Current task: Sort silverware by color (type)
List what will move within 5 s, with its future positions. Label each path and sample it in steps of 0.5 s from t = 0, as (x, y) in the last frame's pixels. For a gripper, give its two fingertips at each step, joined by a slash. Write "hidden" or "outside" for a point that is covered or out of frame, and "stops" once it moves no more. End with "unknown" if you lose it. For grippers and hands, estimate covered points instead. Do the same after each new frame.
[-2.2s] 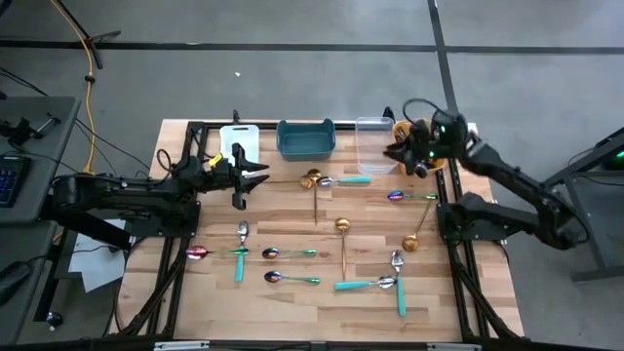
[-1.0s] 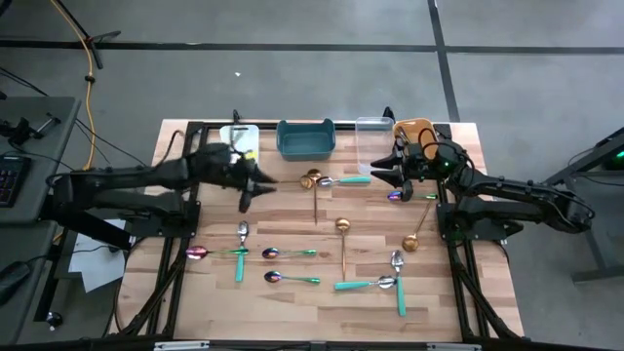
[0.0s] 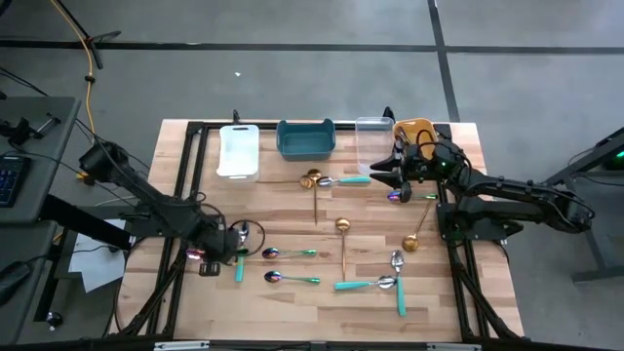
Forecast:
iridescent rainbow spoon: (213, 253) (212, 254) (211, 252) (237, 233) (276, 202) (275, 179) hidden hidden (237, 154) stops
robot's left gripper: (221, 248)/(221, 255) (222, 245)/(222, 253) (221, 249)/(221, 250) (250, 237)/(250, 237) (286, 189)/(286, 189) (280, 176)/(280, 177) (277, 141)/(277, 141) (240, 135)/(240, 136) (240, 146)/(240, 147) (240, 149)/(241, 150) (238, 143)/(244, 147)

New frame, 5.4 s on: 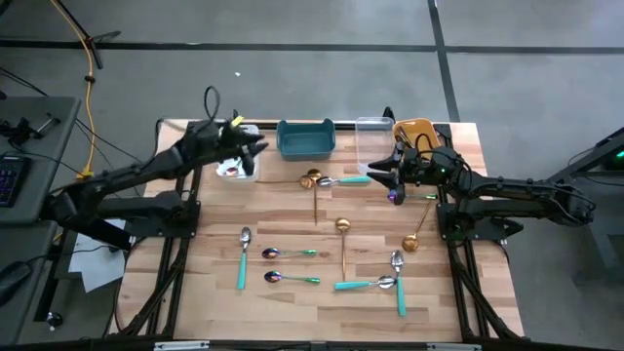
robot's left gripper: (265, 138)/(268, 145) (266, 159)/(268, 167) stops
robot's right gripper: (367, 173)/(367, 166) (366, 173)/(367, 166) (367, 173)/(367, 166) (366, 173)/(367, 166) (366, 173)/(367, 166) (366, 173)/(367, 166) (350, 202)/(353, 198) (343, 226)/(349, 222) (341, 236)/(348, 233) (341, 238)/(348, 236) (344, 236)/(344, 236)

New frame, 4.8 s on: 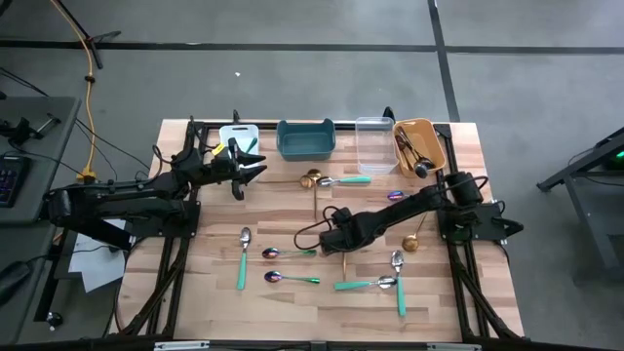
gold spoon: (343, 240) hidden (355, 202) (342, 178) (326, 155) (311, 135) (298, 125) (296, 135) stops
robot's right gripper: (342, 238)/(346, 236) (342, 232)/(343, 231) (361, 203)/(361, 203) (338, 178)/(338, 178) (334, 169)/(335, 169) (317, 141)/(317, 141) (299, 125)/(299, 125) (299, 133)/(300, 132) (300, 133)/(301, 129) (323, 159)/(324, 156) (328, 177)/(329, 173)

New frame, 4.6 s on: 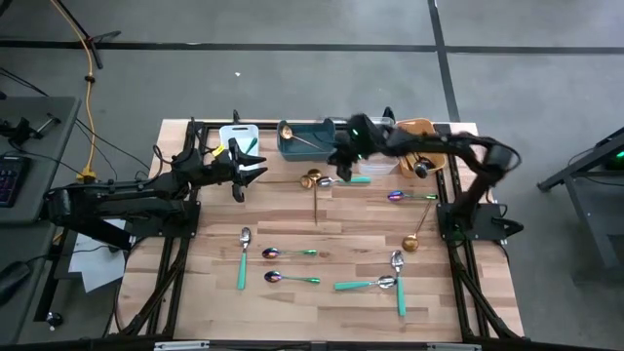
robot's right gripper: (327, 165)/(327, 161) (328, 180)/(329, 176) (327, 183)/(328, 178) (324, 180)/(326, 177) (319, 191)/(322, 189) (312, 193)/(315, 191) (319, 192)/(323, 190) (313, 190)/(317, 189) (310, 189)/(314, 188) (313, 191)/(317, 190) (316, 191)/(317, 191)

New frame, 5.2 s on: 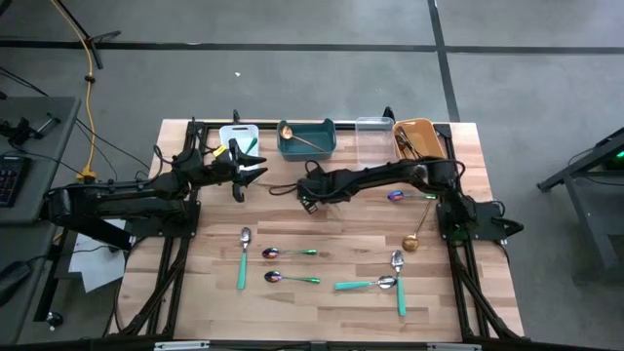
gold spoon: hidden hidden hidden (326, 164) (324, 163) (315, 145) (294, 109) (298, 125) (297, 134) stops
robot's right gripper: (324, 190)/(325, 190) (358, 195)/(358, 195) (331, 184)/(332, 184) (325, 172)/(325, 171) (325, 172)/(325, 171) (317, 142)/(317, 142) (301, 116)/(302, 116) (304, 129)/(305, 129) (306, 137)/(306, 136) (306, 138)/(307, 136) (309, 138)/(311, 131)

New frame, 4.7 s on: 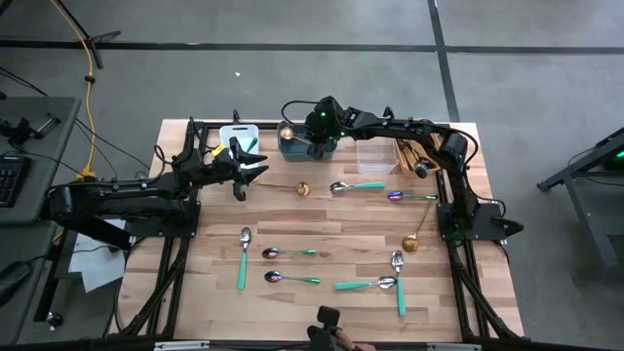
gold spoon: (292, 188) (292, 188) (292, 188) (292, 188) (292, 188) (292, 188) (292, 188) (292, 188) (291, 187) (292, 183) (297, 177)
robot's left gripper: (268, 158)/(269, 166) (268, 159)/(269, 167) (269, 161)/(270, 169) (281, 166)/(283, 173) (286, 178)/(286, 185) (288, 185)/(287, 192) (287, 186)/(287, 193) (287, 186)/(287, 193) (287, 189)/(287, 190) (288, 183)/(288, 183) (292, 178)/(291, 178)
robot's right gripper: (306, 138)/(307, 135) (318, 145)/(320, 139) (332, 178)/(333, 171) (344, 181)/(346, 173) (345, 185)/(347, 177) stops

